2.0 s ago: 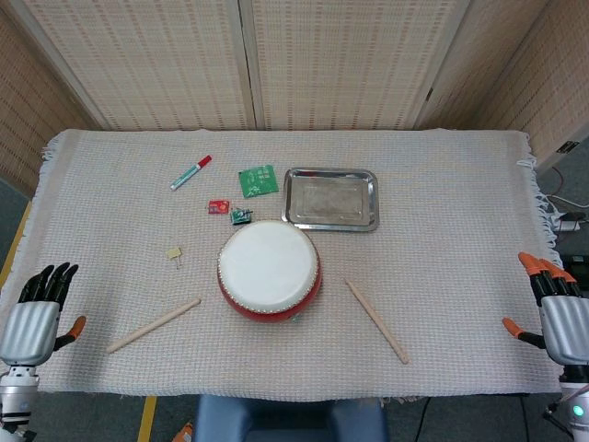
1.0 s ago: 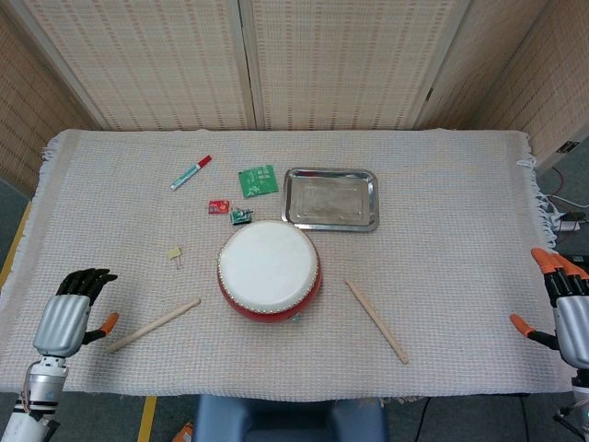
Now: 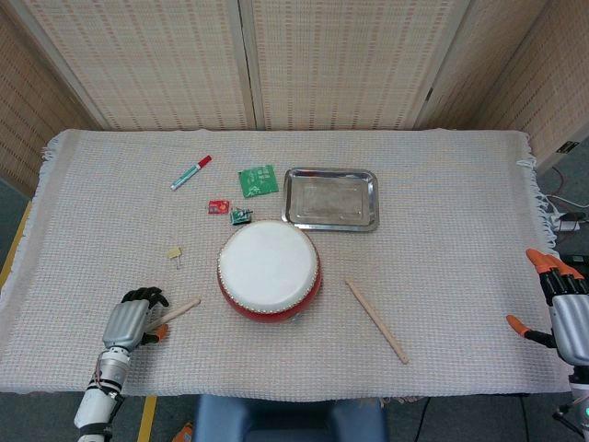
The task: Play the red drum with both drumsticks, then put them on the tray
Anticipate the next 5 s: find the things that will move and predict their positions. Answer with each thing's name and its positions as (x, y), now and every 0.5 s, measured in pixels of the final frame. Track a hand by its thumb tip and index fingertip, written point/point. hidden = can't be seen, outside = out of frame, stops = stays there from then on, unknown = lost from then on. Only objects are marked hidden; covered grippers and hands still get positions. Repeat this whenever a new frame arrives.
wooden drumstick: (154, 326) (154, 325) (153, 323) (149, 316) (149, 304) (141, 289) (142, 283) (128, 288) (122, 294) (124, 299) (133, 307)
left robot hand: (166, 327)/(168, 305) (169, 324)/(169, 311) (169, 320)/(169, 310) (164, 313)/(162, 301) (147, 301)/(159, 293) (138, 288)/(157, 277) (134, 285)/(140, 259) (128, 283)/(133, 266) (133, 288)/(132, 283) (142, 291)/(136, 289) (164, 302)/(152, 301)
right robot hand: (508, 317)/(527, 250) (507, 318)/(527, 251) (507, 319)/(527, 252) (508, 319)/(529, 252) (510, 317)/(533, 250) (511, 317)/(536, 250) stops

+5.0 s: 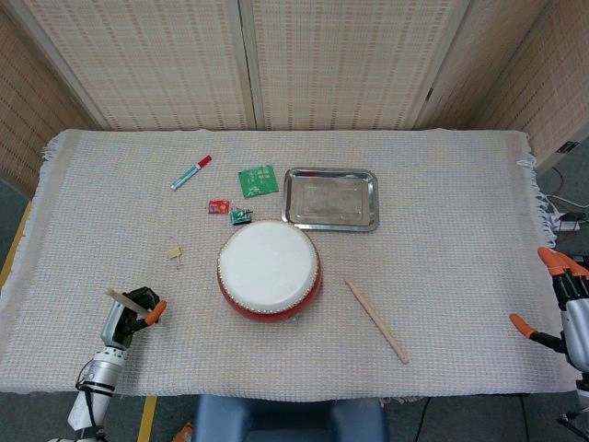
wooden drumstick: (133, 307) (135, 307) (138, 315) (138, 304) (143, 297) (121, 300) (113, 298) (110, 303) stops
wooden drumstick: (376, 321) (376, 321) (376, 321) (376, 321) (376, 321) (376, 321) (376, 321) (377, 321) (379, 318) (383, 315) (393, 301)
left robot hand: (164, 302)/(152, 301) (168, 303)/(155, 305) (174, 307)/(157, 310) (175, 305)/(156, 310) (167, 299)/(153, 308) (147, 296)/(130, 301) (129, 300)/(112, 301) (124, 306)/(107, 306) stops
right robot hand: (512, 315)/(539, 249) (512, 314)/(539, 248) (511, 313)/(539, 247) (512, 314)/(540, 248) (512, 317)/(540, 250) (473, 333)/(484, 271) (415, 334)/(417, 285) (377, 330)/(375, 290) (375, 325)/(371, 298) (376, 320)/(372, 307) (383, 307)/(379, 299)

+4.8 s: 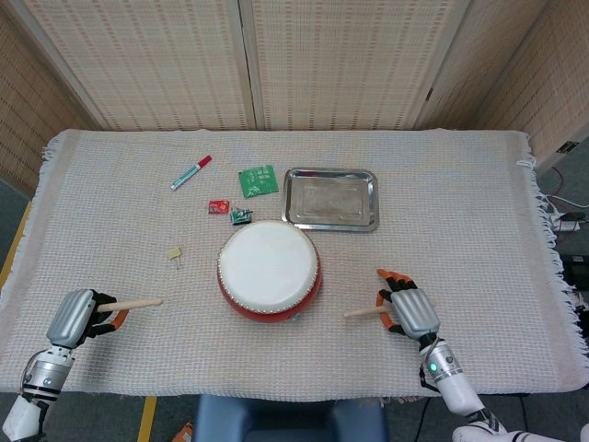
wooden drumstick: (111, 307) (109, 305) (110, 307) (110, 309) (110, 310) (110, 312) (110, 312) (111, 312) (118, 308) (141, 293) (165, 272)
wooden drumstick: (391, 308) (395, 291) (410, 271) (431, 275) (444, 278) (436, 279) (427, 280) (419, 281) (416, 280) (399, 255) (357, 229)
left robot hand: (126, 310)/(109, 310) (125, 308)/(108, 308) (126, 310)/(109, 310) (125, 313)/(108, 312) (126, 314)/(109, 313) (126, 316)/(109, 314) (127, 316)/(109, 314) (127, 316)/(110, 314) (128, 313)/(113, 311) (142, 297)/(130, 292) (160, 275)/(150, 268)
right robot hand: (383, 314)/(378, 307) (383, 296)/(381, 288) (402, 268)/(402, 260) (413, 277)/(409, 272) (412, 288)/(421, 281) (400, 295)/(421, 290) (393, 292)/(417, 294) (389, 288)/(415, 297) (399, 278)/(417, 289) (390, 260)/(404, 264) (357, 235)/(368, 238)

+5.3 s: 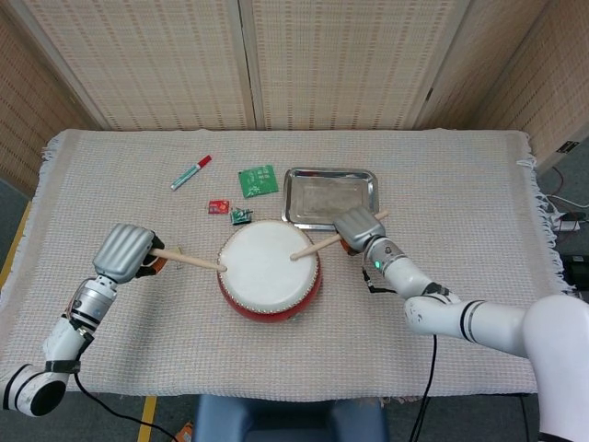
wooden drumstick: (173, 256) (202, 260) (186, 249) (198, 257) (199, 254) (201, 254) (195, 246) (197, 246) (215, 260) (202, 247) (205, 250)
wooden drumstick: (340, 236) (324, 220) (333, 237) (325, 233) (327, 233) (326, 232) (331, 238) (334, 234) (329, 221) (332, 235) (335, 228)
left robot hand: (164, 259)/(156, 252) (191, 261)/(184, 256) (177, 251)/(168, 246) (188, 259)/(181, 253) (189, 257)/(182, 251) (190, 256)/(183, 250) (185, 249)/(177, 244) (187, 249)/(179, 244) (203, 261)/(197, 255) (191, 250)/(183, 244) (194, 252)/(186, 246)
right robot hand: (341, 240)/(352, 244) (325, 227)/(337, 229) (335, 240)/(346, 243) (327, 238)/(338, 240) (329, 238)/(340, 240) (328, 236)/(339, 239) (333, 241)/(344, 243) (336, 237)/(347, 239) (329, 225)/(341, 227) (332, 238)/(344, 240) (335, 232)/(346, 235)

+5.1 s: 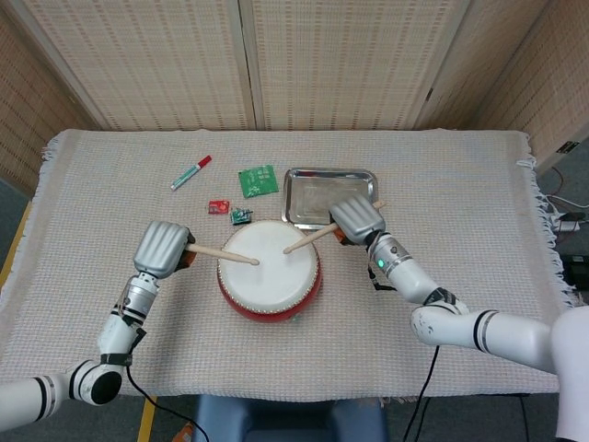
wooden drumstick: (205, 250) (213, 261) (191, 245) (178, 246) (169, 250) (165, 247) (170, 247) (190, 248) (210, 249) (221, 248) (228, 248)
wooden drumstick: (335, 227) (327, 222) (332, 232) (350, 212) (355, 196) (344, 208) (336, 218) stops
left robot hand: (194, 252)/(187, 247) (202, 262)/(194, 256) (181, 247)/(171, 242) (171, 250)/(159, 245) (163, 253)/(151, 248) (159, 252)/(147, 246) (163, 250)/(151, 245) (179, 251)/(170, 245) (196, 250)/(189, 245) (206, 249)/(200, 242) (214, 250)/(207, 243)
right robot hand: (335, 231)/(346, 234) (328, 226)/(339, 229) (332, 235)/(344, 238) (348, 216)/(360, 219) (353, 207)/(360, 203) (342, 213)/(342, 189) (334, 213)/(327, 176) (333, 224)/(320, 183) (322, 258)/(303, 209) (290, 278)/(267, 222) (265, 278)/(246, 233)

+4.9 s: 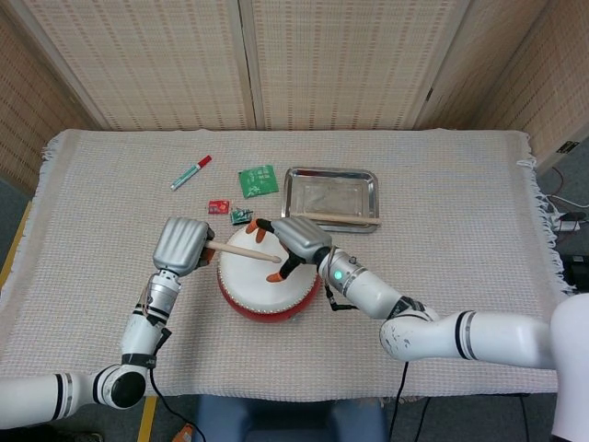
wooden drumstick: (227, 249) (230, 248) (227, 250) (224, 248) (223, 247) (227, 244) (246, 234) (314, 227) (348, 211) (346, 209) (343, 209)
left robot hand: (213, 250)/(206, 243) (219, 250)/(211, 243) (224, 252)/(217, 246) (226, 253)/(221, 246) (225, 252)/(226, 236) (223, 251)/(228, 216) (211, 248)/(220, 197) (190, 244)/(193, 192) (168, 245)/(167, 192) (159, 245)/(157, 192) (155, 245)/(152, 192)
right robot hand: (268, 279)/(248, 231) (252, 273)/(239, 239) (243, 262)/(239, 247) (239, 256)/(240, 246) (243, 255)/(243, 245) (248, 254)/(248, 243) (271, 246)/(272, 236) (326, 236)/(328, 225) (355, 218)/(356, 208) (352, 216)/(353, 207) (348, 215)/(349, 206)

